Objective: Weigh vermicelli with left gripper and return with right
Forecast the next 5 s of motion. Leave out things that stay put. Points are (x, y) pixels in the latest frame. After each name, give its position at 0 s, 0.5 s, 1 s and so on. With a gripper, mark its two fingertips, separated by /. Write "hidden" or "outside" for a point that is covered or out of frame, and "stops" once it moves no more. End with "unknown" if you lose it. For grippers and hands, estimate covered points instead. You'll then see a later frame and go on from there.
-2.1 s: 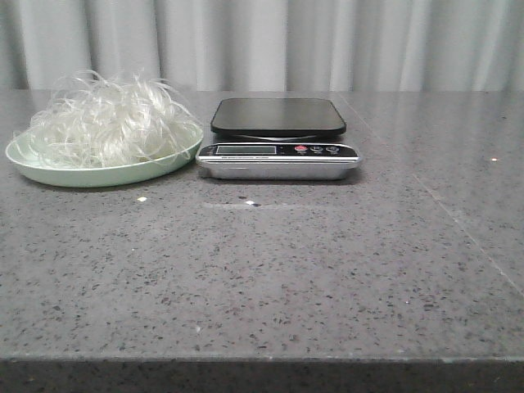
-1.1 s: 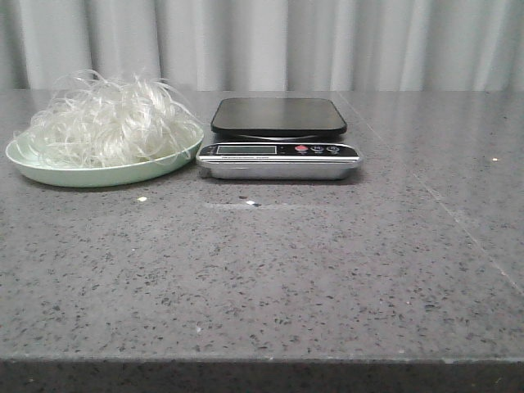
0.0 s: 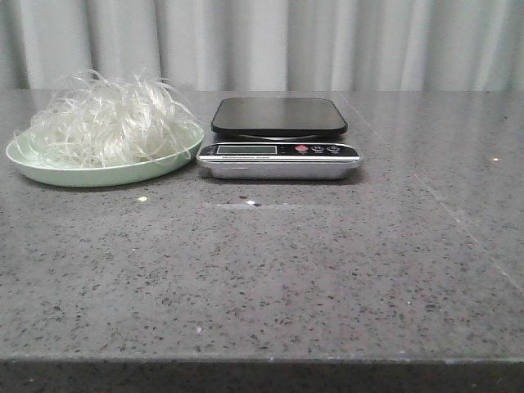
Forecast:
white vermicelli bundle: (113, 127) (112, 129) (111, 131) (111, 132) (138, 56) (185, 31) (260, 79) (274, 85) stops
left gripper: outside outside outside (87, 120)/(170, 124) outside outside (260, 70)/(322, 66) outside outside outside outside

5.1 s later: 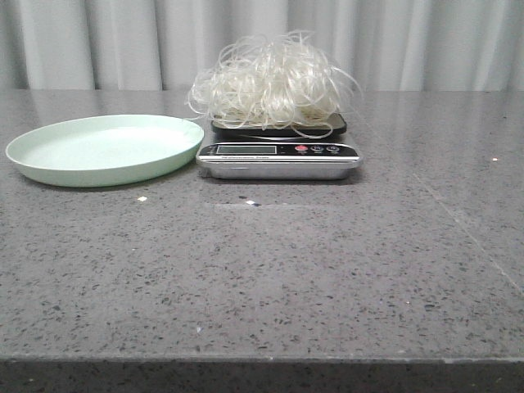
white vermicelli bundle: (274, 85) (274, 85) (274, 85) (274, 85) (274, 85) (273, 90) (264, 77) (162, 43) (96, 66) (93, 127) (93, 127)
right gripper: outside outside outside outside outside (258, 84)/(323, 82) (260, 57)/(305, 55) outside outside outside outside

